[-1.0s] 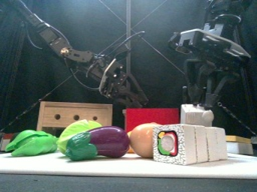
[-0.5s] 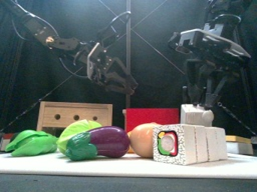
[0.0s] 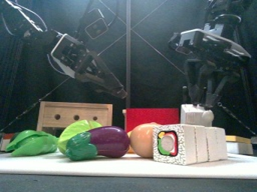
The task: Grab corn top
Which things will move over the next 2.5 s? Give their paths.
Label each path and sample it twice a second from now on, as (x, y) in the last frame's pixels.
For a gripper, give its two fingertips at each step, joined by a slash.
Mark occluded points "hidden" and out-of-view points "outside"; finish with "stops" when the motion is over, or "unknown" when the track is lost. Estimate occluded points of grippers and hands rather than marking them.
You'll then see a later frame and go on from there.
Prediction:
yellow toy corn piece: (131, 143) (131, 143) (131, 143) (131, 143) (130, 143) (133, 125)
left gripper: (124, 97)/(126, 95) (128, 122)/(131, 119) (123, 138)/(133, 139) (120, 142)/(134, 140) (124, 142)/(133, 139) (130, 129)/(135, 125)

